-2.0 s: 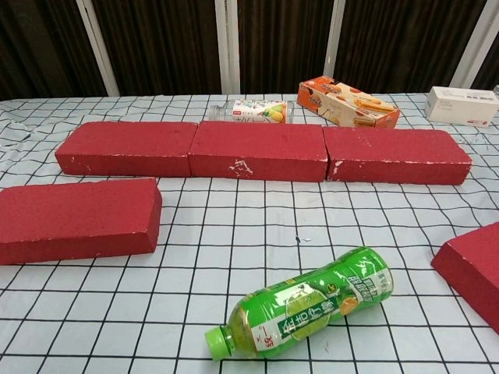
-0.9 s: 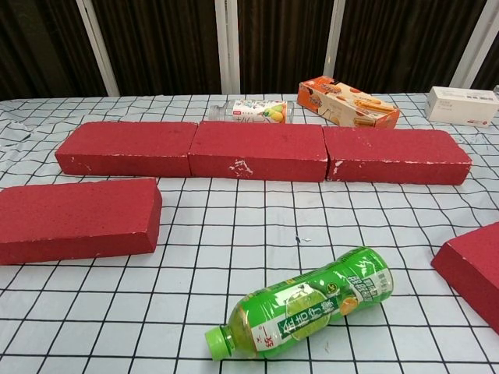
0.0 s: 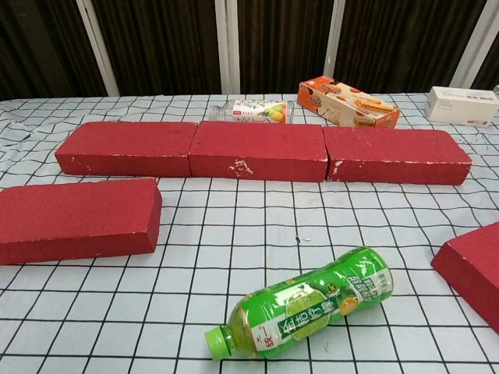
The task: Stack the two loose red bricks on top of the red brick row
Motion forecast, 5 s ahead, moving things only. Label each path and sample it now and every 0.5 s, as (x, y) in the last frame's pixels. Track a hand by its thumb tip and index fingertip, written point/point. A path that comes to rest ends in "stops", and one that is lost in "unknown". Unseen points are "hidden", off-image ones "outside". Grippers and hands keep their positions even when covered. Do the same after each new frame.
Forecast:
red brick with chipped corner: (497, 274) (497, 274) (497, 274) (497, 272) (497, 273) (491, 206) (452, 124) (394, 117) (357, 116) (338, 118) (337, 125)
right robot hand: outside outside (497, 292)/(486, 221) (497, 295)/(462, 221) (497, 295)/(460, 226) (497, 230)/(450, 161) (481, 146)/(413, 83) (376, 130)/(344, 80) (336, 130)/(310, 83) (319, 133)/(294, 88) (317, 139)/(292, 94)

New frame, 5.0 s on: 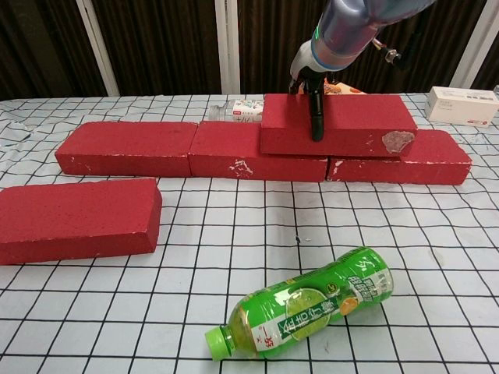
right robot hand: (317, 139)/(292, 94) (319, 144)/(293, 99) (316, 146)/(291, 100) (316, 145)/(290, 100) (316, 145)/(289, 100) (313, 148)/(289, 100) (311, 140)/(288, 99) (321, 129)/(296, 90) (382, 97)/(380, 54) (456, 74)/(495, 27) outside

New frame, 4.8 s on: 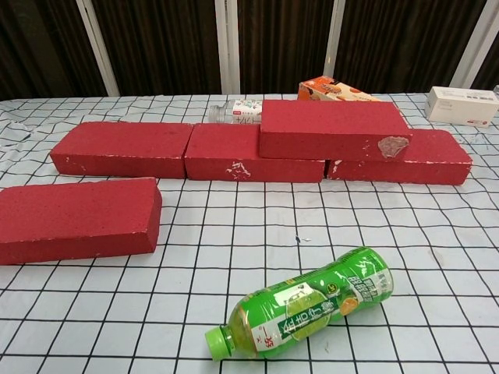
red brick: (69, 221) (69, 221) (69, 221) (69, 221) (69, 221) (70, 221) (70, 221) (70, 221) (71, 219) (73, 207) (92, 143)
left robot hand: outside outside outside (5, 216)/(36, 139) (17, 234)/(64, 158) (33, 239)/(79, 165) (40, 242)/(88, 170) (43, 245)/(91, 173) (47, 248)/(94, 178) (50, 234)/(94, 167) (68, 164)/(112, 105)

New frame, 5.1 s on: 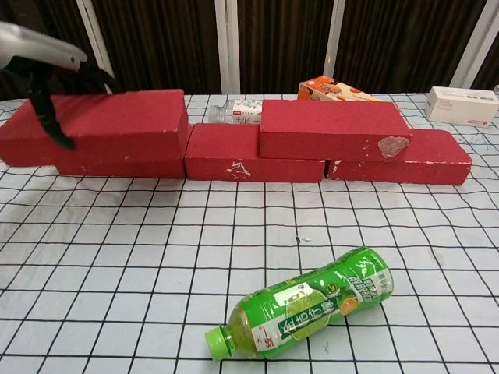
red brick: (97, 128) (119, 81) (159, 102) (172, 110) (180, 118) (186, 125) (189, 125) stops
left robot hand: (73, 147)/(116, 90) (103, 96)/(135, 47) (143, 115)/(172, 71) (155, 123)/(187, 80) (162, 131)/(197, 90) (168, 137)/(204, 97) (172, 138)/(207, 98) (176, 140)/(211, 100) (175, 140)/(212, 100) (173, 137)/(210, 97) (165, 134)/(206, 96)

